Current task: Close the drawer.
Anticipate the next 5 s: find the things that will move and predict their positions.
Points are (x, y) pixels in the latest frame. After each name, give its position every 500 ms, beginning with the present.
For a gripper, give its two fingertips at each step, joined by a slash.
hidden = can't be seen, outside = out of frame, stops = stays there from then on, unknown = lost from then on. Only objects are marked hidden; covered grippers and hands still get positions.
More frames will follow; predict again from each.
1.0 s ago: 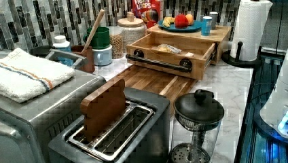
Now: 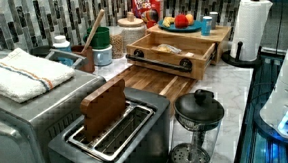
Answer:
wooden drawer with black handle: (172, 54) (172, 54) (172, 54) (172, 54) (172, 54) (172, 54) (173, 53) (177, 50) (182, 47) (186, 44) (187, 43)
robot gripper: outside outside (130, 34)/(146, 30) (135, 48)/(144, 46) (143, 60)/(149, 59) (152, 73)/(154, 71) (157, 72)/(158, 70) (156, 68)/(158, 67) (163, 63)/(164, 61) (174, 55)/(176, 53) (175, 51)/(177, 50)

